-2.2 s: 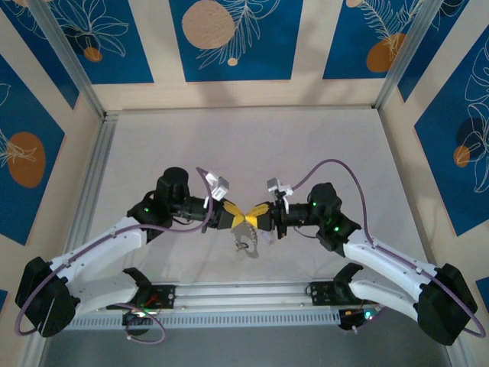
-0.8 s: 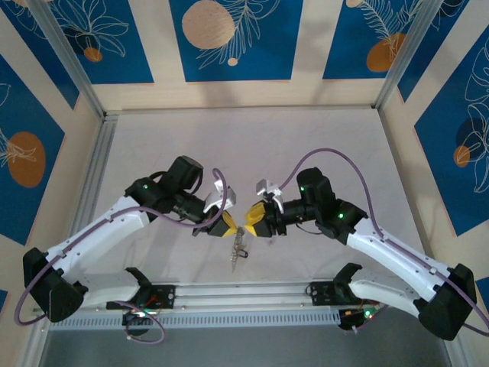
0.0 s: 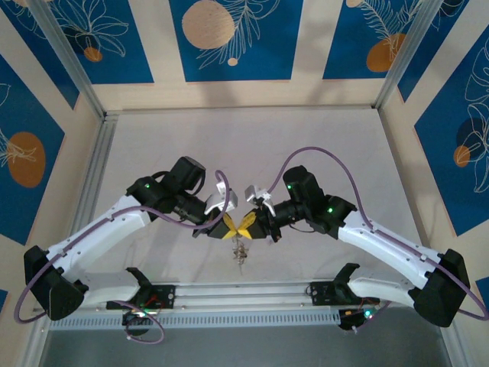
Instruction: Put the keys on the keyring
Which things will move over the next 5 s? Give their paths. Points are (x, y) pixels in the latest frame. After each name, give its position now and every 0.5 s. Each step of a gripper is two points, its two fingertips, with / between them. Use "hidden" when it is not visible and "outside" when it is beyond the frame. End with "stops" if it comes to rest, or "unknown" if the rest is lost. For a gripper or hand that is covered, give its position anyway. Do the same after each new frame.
metal keyring plate: (239, 252) (238, 253) (240, 249) (242, 243) (242, 237) (241, 236) (239, 237) (237, 238) (236, 239) (228, 243) (230, 239)
yellow key: (237, 238) (238, 239) (239, 241) (240, 245) (242, 242) (239, 241) (237, 243) (235, 244) (232, 241) (232, 248) (228, 246)
key with black tag: (242, 256) (242, 253) (240, 257) (240, 252) (242, 244) (237, 242) (236, 246) (235, 248) (231, 241) (227, 250) (228, 247)
robot's left gripper: (235, 233)/(235, 233) (236, 234)/(236, 234) (233, 228)/(232, 236) (235, 222)/(235, 230) (240, 217)/(240, 218) (238, 219)/(238, 219) (235, 219)/(235, 219) (234, 222)/(234, 222) (232, 223)/(232, 223) (224, 227)/(224, 227) (224, 225)/(224, 225)
robot's right gripper: (239, 231)/(239, 231) (239, 234)/(239, 234) (243, 233)/(242, 233) (241, 220)/(241, 220) (242, 214)/(242, 214) (243, 221)/(243, 216) (246, 217)/(248, 209) (243, 223)/(244, 215) (257, 213)/(265, 206) (268, 239)/(279, 238) (266, 246)/(274, 244)

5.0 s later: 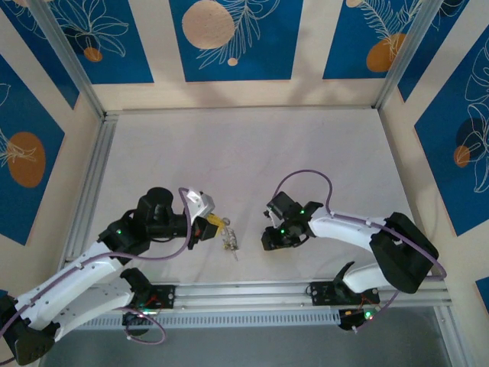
lilac key: hidden hidden hidden (251, 245) (234, 239) (230, 233) (227, 229) stops
yellow key: (228, 246) (231, 245) (232, 246) (225, 246) (227, 242) (226, 245) (228, 246) (227, 246) (226, 250) (224, 246) (215, 250)
key with black tag: (228, 247) (233, 247) (230, 248) (225, 250) (227, 243) (226, 247) (227, 247) (226, 247) (226, 252) (223, 247) (215, 251)
robot's right gripper: (266, 246)/(274, 244) (268, 244)/(273, 242) (272, 239)/(272, 239) (255, 238)/(255, 238) (233, 226)/(233, 226) (233, 228)/(233, 228) (228, 225)/(228, 225) (230, 223)/(230, 222) (228, 224)/(228, 224) (230, 223)/(230, 222) (230, 226)/(232, 219)

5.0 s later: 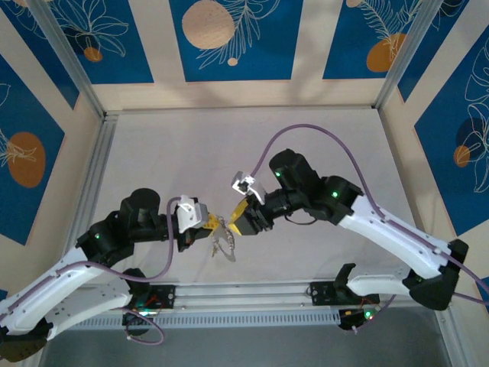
lilac key: (228, 226) (227, 226) (225, 226) (225, 224) (225, 222) (224, 222) (222, 224) (223, 224) (225, 222) (228, 217) (226, 215)
yellow key: (215, 250) (231, 251) (223, 255) (224, 259) (222, 256) (225, 245) (228, 248) (226, 253) (235, 251) (225, 250) (227, 241)
key with black tag: (215, 251) (231, 252) (223, 257) (224, 260) (222, 258) (226, 247) (229, 250) (227, 255) (235, 253) (225, 253) (228, 242)
robot's left gripper: (219, 224)/(219, 224) (222, 228)/(222, 228) (223, 228)/(223, 228) (221, 219)/(222, 227) (221, 211)/(223, 224) (221, 215)/(222, 223) (221, 220)/(221, 220) (222, 221)/(222, 221) (224, 216)/(224, 217) stops

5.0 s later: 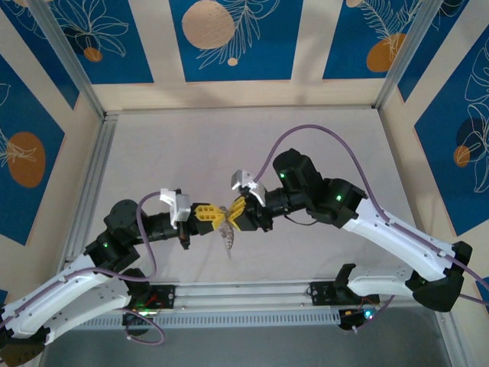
metal keyring plate: (227, 234) (231, 237) (229, 245) (227, 241) (227, 231) (226, 229) (226, 235) (227, 235) (226, 235) (219, 238) (221, 242)
lilac key: (226, 215) (228, 217) (230, 232) (228, 230) (226, 222) (225, 220) (225, 226) (224, 226) (225, 227) stops
yellow key: (227, 241) (233, 245) (237, 256) (222, 242) (221, 229) (226, 235) (228, 249) (224, 238) (221, 234) (219, 238) (220, 252)
key with black tag: (228, 242) (233, 247) (237, 258) (220, 244) (219, 231) (226, 238) (229, 252) (225, 240) (221, 238) (220, 240) (220, 255)
robot's right gripper: (228, 221)/(229, 216) (231, 222)/(232, 212) (230, 221)/(231, 209) (228, 220)/(228, 219) (228, 215)/(228, 215) (225, 211)/(225, 211) (223, 214)/(223, 214) (225, 216)/(224, 216) stops

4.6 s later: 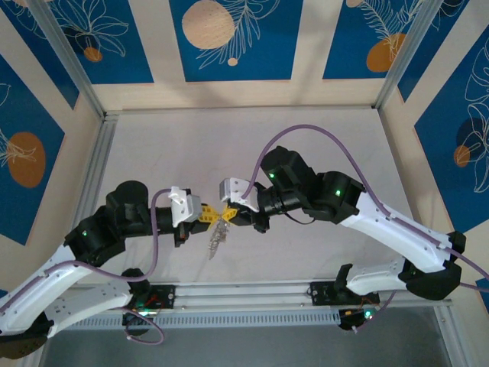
yellow key: (219, 239) (221, 255) (223, 253) (226, 245) (225, 247) (222, 246) (219, 252) (222, 239) (227, 247) (223, 245) (219, 247)
key with black tag: (219, 241) (220, 258) (223, 255) (226, 248) (225, 250) (223, 248) (219, 254) (222, 242) (228, 249) (223, 248) (219, 248)
robot's left gripper: (218, 216)/(218, 216) (218, 216)/(218, 216) (218, 214)/(218, 214) (218, 211)/(218, 211) (217, 211)/(217, 211) (217, 212)/(217, 212) (216, 214)/(216, 214) (213, 212)/(216, 226) (217, 212)/(219, 220) (219, 217)/(219, 217) (216, 216)/(216, 216)
robot's right gripper: (224, 217)/(224, 217) (225, 220)/(225, 219) (229, 228)/(228, 223) (229, 229)/(229, 223) (230, 221)/(230, 211) (222, 220)/(222, 214) (222, 217)/(222, 217) (223, 215)/(223, 214) (222, 219)/(222, 219) (222, 219)/(222, 219) (224, 225)/(223, 218)

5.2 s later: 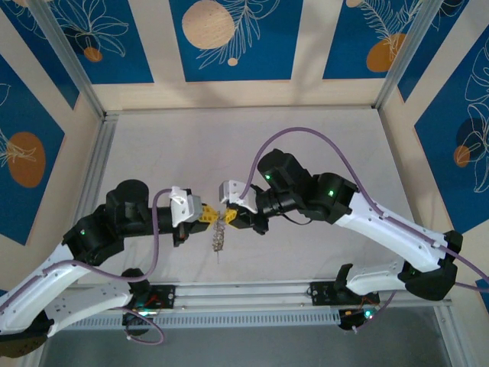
metal keyring plate: (219, 239) (211, 240) (206, 241) (208, 239) (211, 238) (238, 223) (219, 212) (225, 214) (231, 217) stops
lilac key: (222, 222) (218, 225) (214, 228) (217, 224) (221, 219) (225, 207) (222, 200) (237, 204) (253, 207) (262, 205) (264, 205)
yellow key: (217, 247) (202, 242) (202, 240) (196, 240) (191, 240) (240, 242) (211, 219) (207, 219) (203, 219) stops
key with black tag: (217, 248) (202, 245) (203, 244) (197, 243) (191, 242) (239, 245) (212, 222) (208, 223) (203, 224) stops
robot's left gripper: (217, 215)/(217, 215) (215, 217)/(215, 217) (214, 215)/(214, 215) (212, 216)/(212, 216) (211, 214)/(211, 214) (212, 207)/(216, 217) (197, 201)/(208, 214) (194, 199)/(211, 214) (205, 196)/(222, 213) (181, 189)/(208, 199) (148, 187)/(178, 186)
robot's right gripper: (225, 221)/(225, 220) (221, 223)/(221, 223) (216, 224)/(216, 223) (220, 217)/(220, 217) (223, 212)/(223, 212) (224, 200)/(225, 200) (217, 192)/(217, 192) (236, 199)/(236, 198) (258, 202)/(258, 202) (258, 196)/(271, 192) (302, 184)/(327, 182)

